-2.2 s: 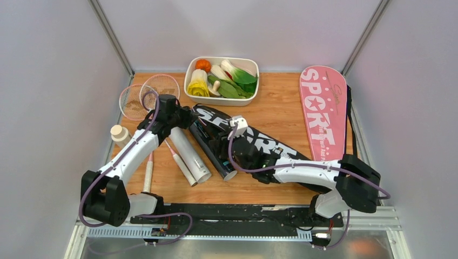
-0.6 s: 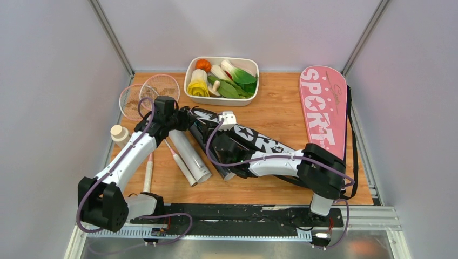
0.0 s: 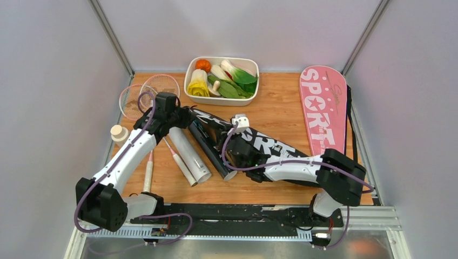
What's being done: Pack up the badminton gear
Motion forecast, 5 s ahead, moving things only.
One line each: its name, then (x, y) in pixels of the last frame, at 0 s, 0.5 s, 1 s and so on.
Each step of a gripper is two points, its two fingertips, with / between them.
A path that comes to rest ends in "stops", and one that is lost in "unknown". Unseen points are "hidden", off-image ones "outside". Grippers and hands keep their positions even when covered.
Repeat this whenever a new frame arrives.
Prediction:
black racket bag: (260, 146) (264, 142) (266, 141) (266, 140) (263, 139) (261, 138) (261, 138) (264, 139) (265, 139) (258, 137) (252, 132)
robot's left gripper: (195, 114)/(195, 114) (198, 109)/(198, 109) (189, 101)/(189, 101) (192, 104)/(192, 104) (193, 108)/(193, 108) (193, 109)/(193, 109) (194, 108)/(194, 108) (195, 109)/(195, 109) (203, 103)/(203, 103) (190, 100)/(190, 100) (184, 94)/(184, 94)
robot's right gripper: (217, 130)/(217, 130) (241, 135)/(241, 135) (265, 145)/(265, 145) (232, 142)/(240, 142) (221, 132)/(232, 134) (224, 130)/(233, 132) (229, 128)/(235, 130) (236, 132)/(236, 132) (250, 133)/(250, 133) (255, 149)/(255, 149) (272, 156)/(272, 156)

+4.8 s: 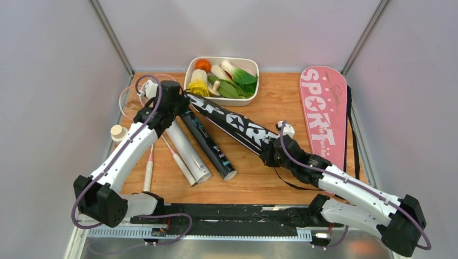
black racket bag: (254, 135) (248, 127) (240, 120) (236, 118) (236, 124) (237, 124) (234, 121) (244, 119) (265, 119) (281, 121) (280, 129)
robot's left gripper: (187, 98)/(187, 98) (178, 89)/(178, 89) (168, 84)/(168, 84) (155, 82)/(155, 82) (156, 80)/(156, 80) (165, 83)/(165, 83) (169, 84)/(169, 84) (169, 74)/(179, 68) (174, 80)/(186, 79) (180, 95)/(191, 94) (185, 101)/(196, 100)
robot's right gripper: (261, 156)/(261, 156) (284, 156)/(284, 156) (303, 144)/(303, 144) (316, 148)/(316, 148) (298, 135)/(311, 141) (234, 129)/(253, 117) (225, 121)/(228, 118) (244, 100)/(244, 99) (285, 82)/(286, 83) (284, 105)/(284, 105) (288, 116)/(288, 116)

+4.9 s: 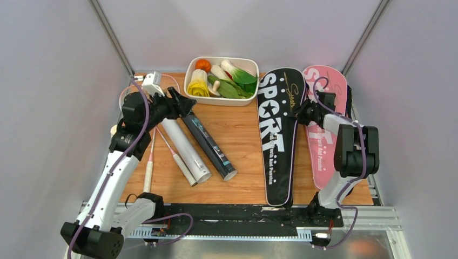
pink racket bag: (324, 122) (324, 122) (324, 122) (324, 122) (330, 122) (306, 108) (279, 109) (297, 125) stops
robot's left gripper: (184, 101)/(195, 100) (185, 101)/(196, 100) (185, 106)/(196, 105) (185, 107)/(196, 106) (184, 107)/(196, 106) (186, 109)/(197, 108) (188, 112)/(199, 111) (187, 113)/(198, 112) (186, 116)/(197, 115) stops
robot's right gripper: (288, 115)/(288, 115) (285, 111)/(291, 116) (306, 106)/(318, 111) (304, 119)/(314, 121) (314, 121)/(314, 121) (307, 93)/(307, 93) (299, 104)/(299, 104) (302, 121)/(310, 123) (283, 128)/(291, 127) (285, 131)/(288, 130) (291, 122)/(291, 122)

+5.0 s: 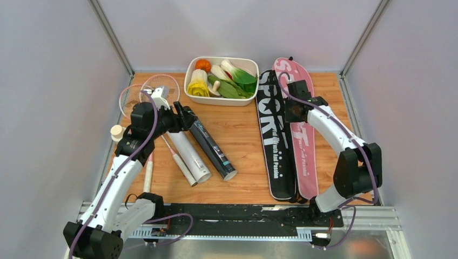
pink racket bag: (298, 123) (292, 132) (288, 131) (283, 131) (283, 132) (282, 132) (281, 132) (281, 131) (281, 130) (283, 128) (285, 127)
pink badminton racket: (154, 129) (154, 129) (154, 129) (154, 129) (154, 129) (154, 129) (152, 128) (149, 114) (180, 107) (220, 132) (221, 150)
robot's left gripper: (185, 118)/(197, 117) (191, 122)/(201, 121) (189, 121)/(199, 119) (158, 122)/(170, 118) (138, 140)/(149, 134) (146, 148)/(154, 145) (150, 147)/(151, 147) (150, 133)/(150, 133) (179, 124)/(179, 124) (213, 151)/(213, 151) (214, 173)/(214, 173)
robot's right gripper: (291, 120)/(291, 120) (279, 125)/(279, 125) (275, 124)/(275, 124) (280, 119)/(280, 119) (278, 119)/(278, 119) (278, 118)/(278, 118) (279, 117)/(279, 117) (281, 116)/(281, 116) stops

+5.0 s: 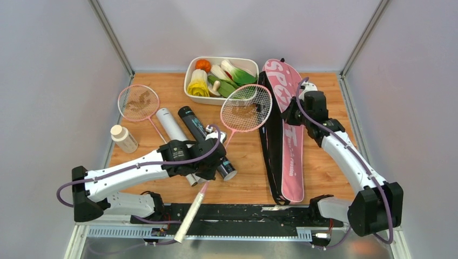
pink racket bag: (285, 127) (283, 129) (280, 131) (280, 133) (279, 133) (279, 133) (279, 133) (279, 133) (285, 138) (286, 131) (292, 122)
pink badminton racket: (221, 152) (223, 153) (237, 148) (253, 143) (260, 141) (264, 140) (264, 140) (264, 140) (271, 142) (273, 135) (280, 125)
robot's left gripper: (214, 174)/(214, 174) (215, 174)/(215, 174) (229, 166)/(229, 166) (254, 154)/(254, 154) (260, 145)/(260, 145) (254, 151)/(262, 152) (246, 179)/(255, 184) (247, 184)/(255, 188) (254, 185)/(255, 185) (263, 171)/(266, 171) (270, 164)/(272, 164)
robot's right gripper: (282, 115)/(282, 115) (276, 114)/(276, 114) (271, 116)/(271, 116) (267, 121)/(267, 121) (267, 123)/(267, 123) (268, 122)/(268, 122) (268, 122)/(268, 122) (269, 121)/(269, 121) (271, 128)/(271, 128) (271, 126)/(271, 126) (274, 122)/(275, 123)

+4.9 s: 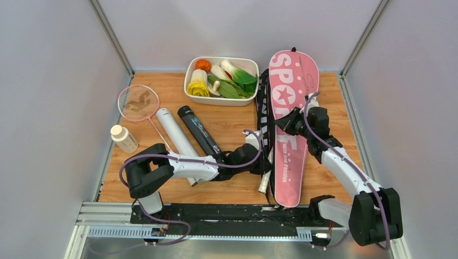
pink racket bag: (291, 122) (296, 127) (298, 129) (297, 129) (291, 129) stops
robot's left gripper: (270, 165)/(272, 165) (271, 159)/(274, 160) (273, 159)/(276, 160) (272, 160)/(275, 160) (264, 157)/(266, 156) (269, 160)/(274, 160) (278, 165)/(281, 166) (272, 163)/(278, 165) (223, 128)/(238, 128) (165, 143)/(175, 136) (169, 158)/(177, 152)
robot's right gripper: (275, 121)/(275, 121) (276, 126)/(282, 127) (276, 137)/(286, 139) (281, 139)/(281, 139) (278, 138)/(279, 138) (277, 134)/(277, 134) (275, 136)/(275, 136) (278, 134)/(278, 134) stops

